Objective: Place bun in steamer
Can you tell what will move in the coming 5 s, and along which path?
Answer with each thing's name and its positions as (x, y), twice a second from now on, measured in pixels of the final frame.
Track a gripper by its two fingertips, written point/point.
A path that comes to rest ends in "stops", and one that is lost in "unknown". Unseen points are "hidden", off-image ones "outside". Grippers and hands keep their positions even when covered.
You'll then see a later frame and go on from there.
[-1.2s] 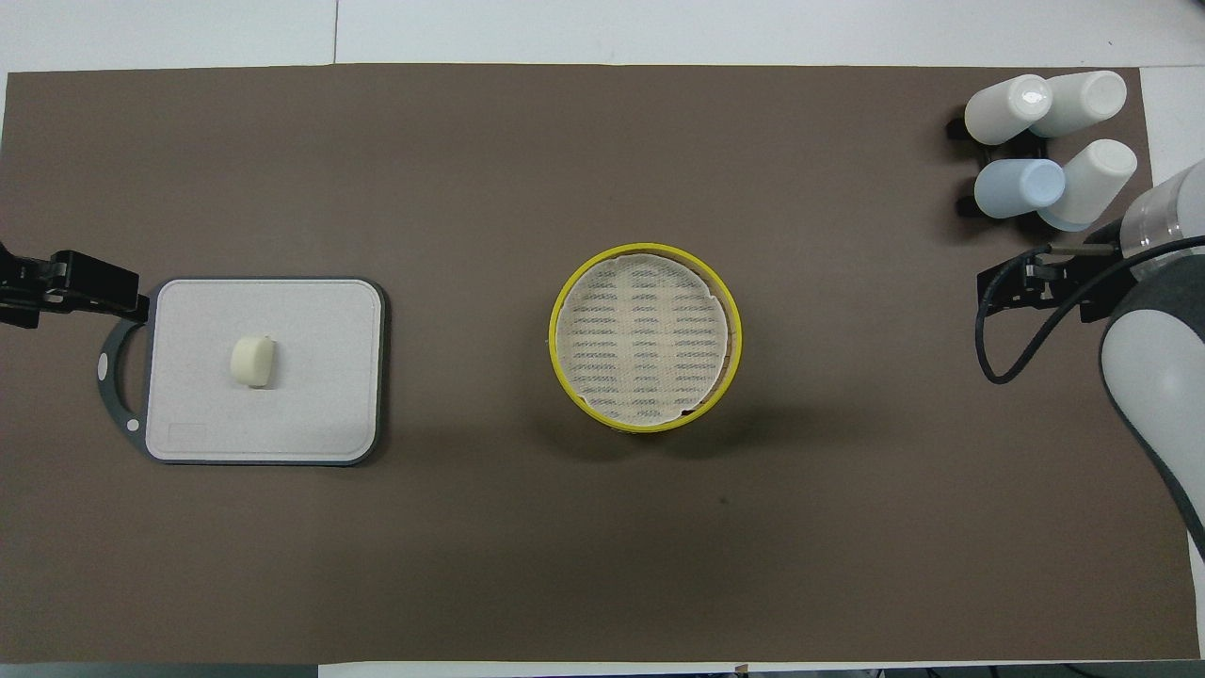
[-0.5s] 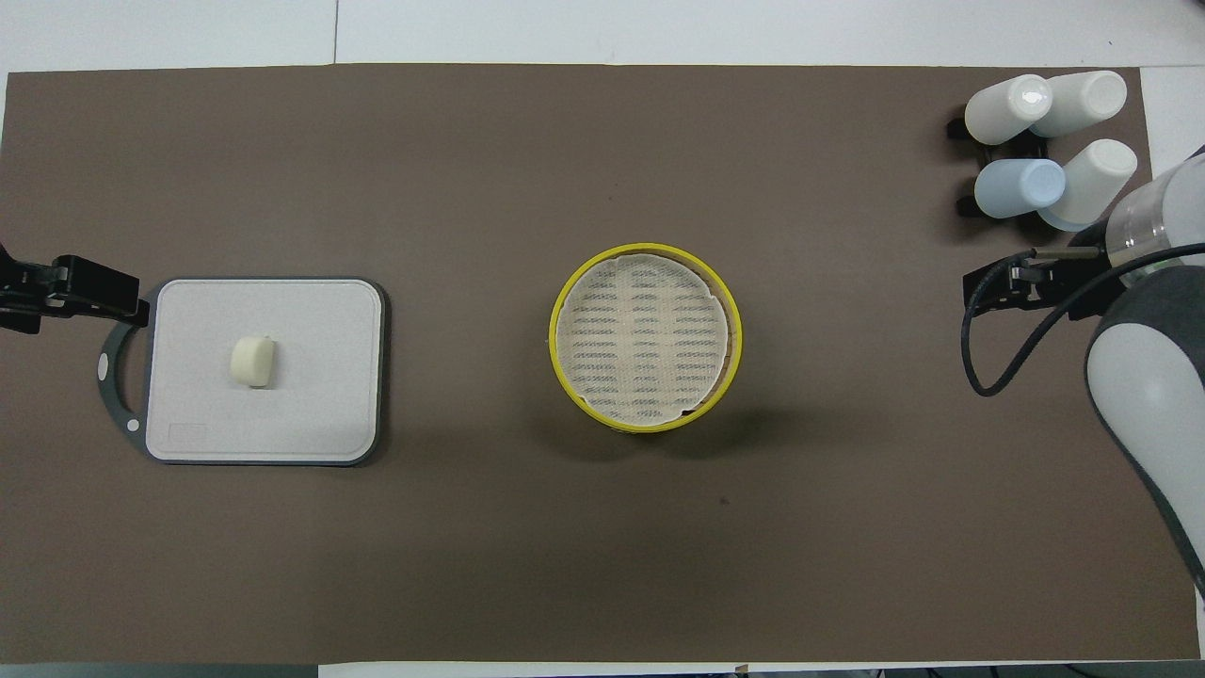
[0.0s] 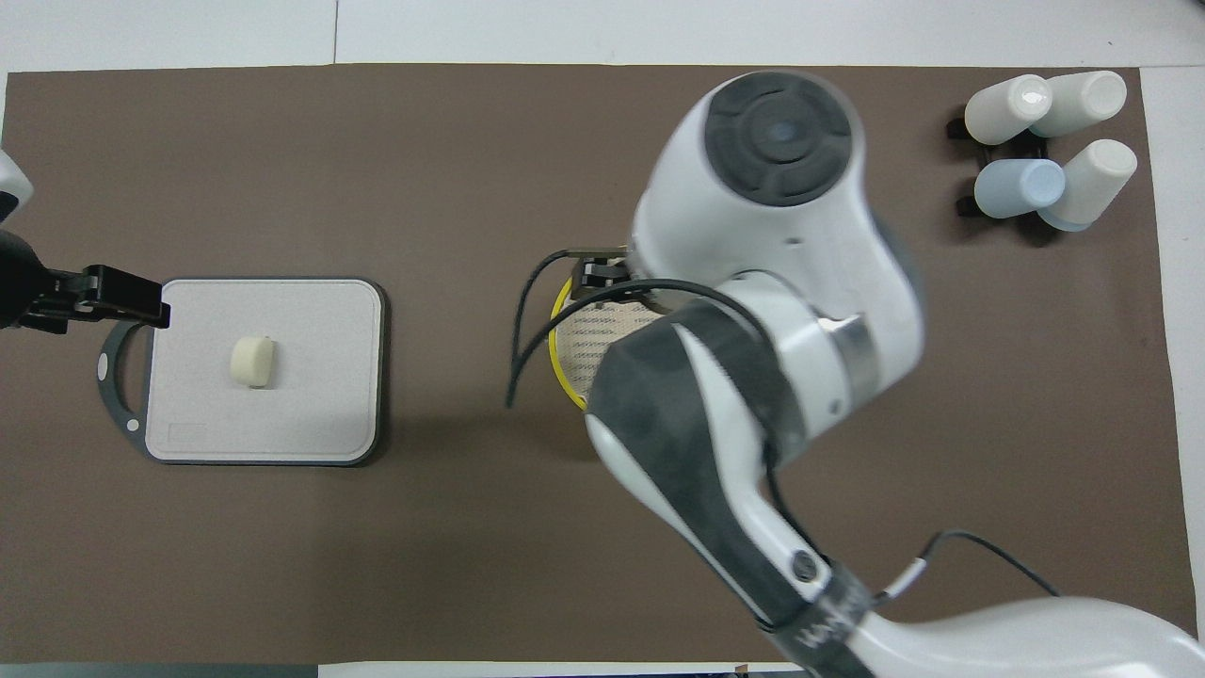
small white bun: (252, 360) (252, 360) (256, 360) (258, 351) (314, 308) (506, 273) hidden (635, 348) (635, 348) hidden hidden
yellow-rimmed woven steamer lid: (646, 337) (646, 337) (647, 338) (681, 329) (850, 285) (1002, 257) (1033, 253) (1028, 255) hidden hidden (666, 320)
robot's left gripper: (159, 315)/(64, 322) (261, 369)/(191, 369) (287, 368)/(223, 362) (268, 364)/(244, 362) (310, 287)/(284, 292) (607, 302)/(581, 311) (643, 343)/(617, 349) (638, 322)/(573, 344) (364, 279)/(281, 304) (157, 316)/(64, 330) (151, 342)/(50, 351)
robot's right gripper: (689, 302)/(602, 298) (565, 347)/(491, 349) (557, 349)/(522, 350) (559, 351)/(553, 351) (777, 290)/(769, 292) (891, 290)/(884, 291) (904, 295)/(897, 297) (903, 295)/(896, 297) (735, 266)/(728, 267) (570, 339)/(563, 341) (578, 342)/(572, 344)

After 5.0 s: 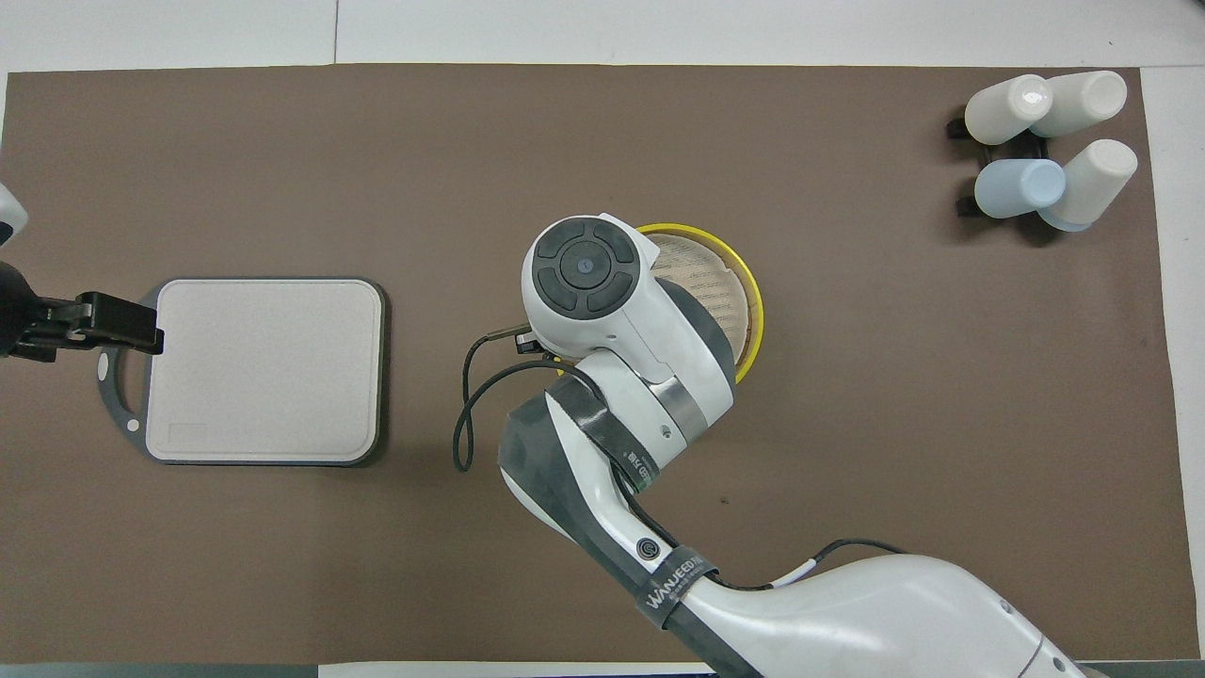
yellow-rimmed woven steamer lid: (666, 320) (659, 327) (640, 333) stops
robot's left gripper: (151, 342)/(50, 351) (135, 340)/(30, 348) stops
robot's right gripper: (578, 342)/(572, 344) (572, 348)/(565, 349) (551, 354)/(545, 356) (558, 358)/(552, 359) (578, 361)/(546, 366) (679, 289)/(596, 298) (1011, 269)/(911, 276) (1027, 339)/(927, 345) (1066, 314)/(965, 314) stops

